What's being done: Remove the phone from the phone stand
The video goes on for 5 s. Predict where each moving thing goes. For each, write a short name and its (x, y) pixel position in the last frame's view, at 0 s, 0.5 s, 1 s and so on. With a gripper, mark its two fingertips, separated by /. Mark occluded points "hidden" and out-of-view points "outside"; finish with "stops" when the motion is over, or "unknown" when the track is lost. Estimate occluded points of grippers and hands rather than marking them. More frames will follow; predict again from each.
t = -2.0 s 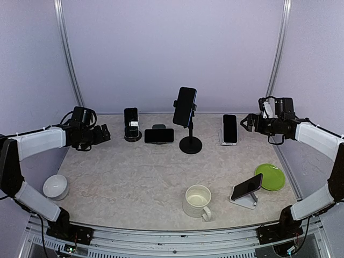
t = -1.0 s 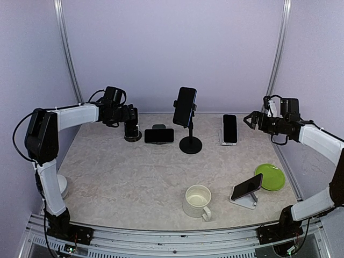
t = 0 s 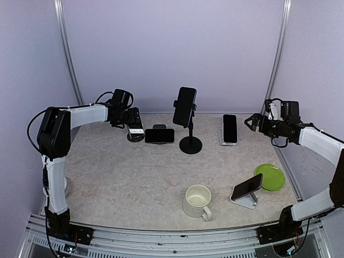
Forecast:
black phone with silver edge: (135, 122) (135, 122) (135, 122) (135, 122) (135, 122) (129, 123) (118, 122) (106, 120) (97, 141) (91, 162) (89, 168)
grey round-base phone stand: (135, 131) (135, 131) (135, 131) (135, 131) (135, 131) (130, 131) stops
robot's left gripper: (120, 121)/(137, 118) (118, 119)/(135, 115) (123, 112)/(141, 106) (122, 117)/(139, 113) (124, 121)/(141, 117) (121, 121)/(135, 119) (118, 114)/(132, 113) (103, 114)/(117, 112) (93, 146)/(107, 145) (87, 164)/(101, 165) (85, 163)/(98, 164)
robot's right gripper: (246, 122)/(260, 127) (246, 122)/(259, 128) (246, 121)/(260, 127) (247, 122)/(261, 128) (246, 123)/(260, 129) (247, 124)/(261, 130) (246, 124)/(260, 130) (244, 124)/(257, 129) (241, 122)/(253, 127) (239, 122)/(250, 126) (238, 122)/(249, 127)

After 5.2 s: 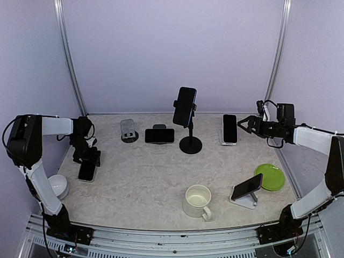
grey round-base phone stand: (128, 131) (128, 131) (128, 131) (128, 131) (128, 131) (127, 132) (110, 127) (97, 133) (95, 139) stops
robot's left gripper: (85, 164)/(99, 165) (83, 161)/(101, 163) (101, 135)/(119, 136) (114, 123)/(133, 121) (119, 126)/(137, 123) (120, 132)/(133, 130) (104, 126)/(116, 124) (89, 135)/(101, 134) (88, 138)/(102, 138) (85, 123)/(102, 122) (118, 107)/(135, 110)
robot's right gripper: (238, 124)/(249, 128) (239, 124)/(250, 128) (239, 125)/(250, 129) (241, 123)/(252, 127) (241, 124)/(252, 128) (241, 124)/(252, 129) (240, 123)/(251, 128) (240, 123)/(251, 128) (240, 122)/(250, 128) (240, 122)/(250, 128) (240, 115)/(250, 121)

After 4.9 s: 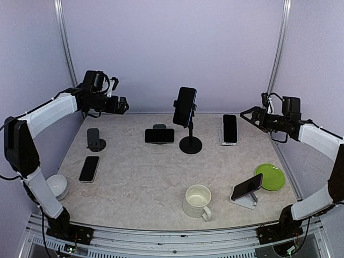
robot's left gripper: (110, 106)/(128, 108) (134, 115)/(146, 127) (143, 128)/(149, 145) (142, 128)/(146, 145) (144, 125)/(148, 143) (148, 129)/(152, 145) (146, 114)/(157, 126) (152, 111)/(168, 113) (155, 124)/(171, 127) (156, 125)/(166, 127) (139, 124)/(151, 124)

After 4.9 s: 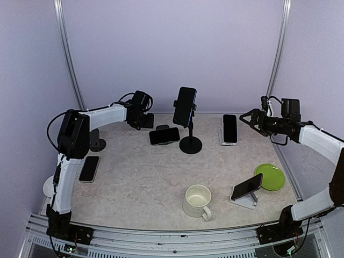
black phone with dark edge: (164, 136) (164, 136) (165, 136) (165, 137) (166, 137) (156, 137) (143, 137) stops
black round-base phone stand: (164, 135) (164, 135) (164, 135) (164, 135) (166, 135) (156, 135) (141, 136) stops
robot's left gripper: (143, 124)/(153, 125) (142, 118)/(152, 116) (153, 125)/(159, 123) (159, 129)/(162, 128) (161, 129)/(161, 129) (150, 130)/(150, 130) (132, 131)/(133, 130) (119, 123)/(131, 122) (112, 108)/(128, 116) (123, 130)/(135, 144) (124, 136)/(133, 152)

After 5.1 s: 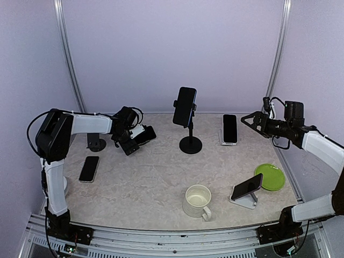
black phone with dark edge: (141, 137) (141, 136) (141, 136) (142, 135) (141, 132) (138, 126) (131, 123) (123, 139) (117, 160) (114, 170) (117, 167)
robot's left gripper: (124, 136)/(133, 151) (123, 134)/(133, 148) (128, 134)/(136, 147) (130, 136)/(136, 146) (128, 132)/(135, 143) (126, 127)/(135, 136) (119, 127)/(131, 134) (113, 149)/(127, 151) (108, 171)/(122, 170) (105, 182)/(119, 180) (109, 176)/(123, 175)
robot's right gripper: (241, 120)/(251, 126) (241, 120)/(251, 127) (241, 122)/(251, 128) (241, 122)/(251, 128) (241, 122)/(250, 129) (241, 122)/(251, 128) (240, 122)/(250, 128) (239, 123)/(248, 129) (239, 125)/(248, 130) (239, 127)/(248, 132) (240, 127)/(248, 132)

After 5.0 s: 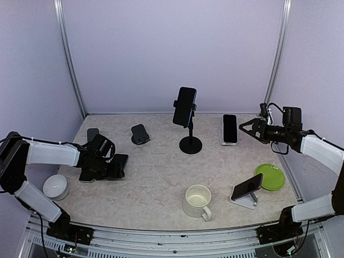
black round-base phone stand: (140, 135) (140, 135) (140, 135) (140, 135) (140, 135) (140, 135) (140, 135) (138, 135) (130, 135) (125, 138) (124, 139)
robot's left gripper: (109, 176)/(123, 175) (108, 176)/(125, 174) (112, 163)/(131, 161) (126, 136)/(145, 131) (130, 132)/(149, 128) (128, 134)/(146, 129) (128, 135)/(146, 130) (131, 138)/(143, 135) (124, 137)/(136, 136) (118, 139)/(131, 140) (115, 131)/(132, 131)

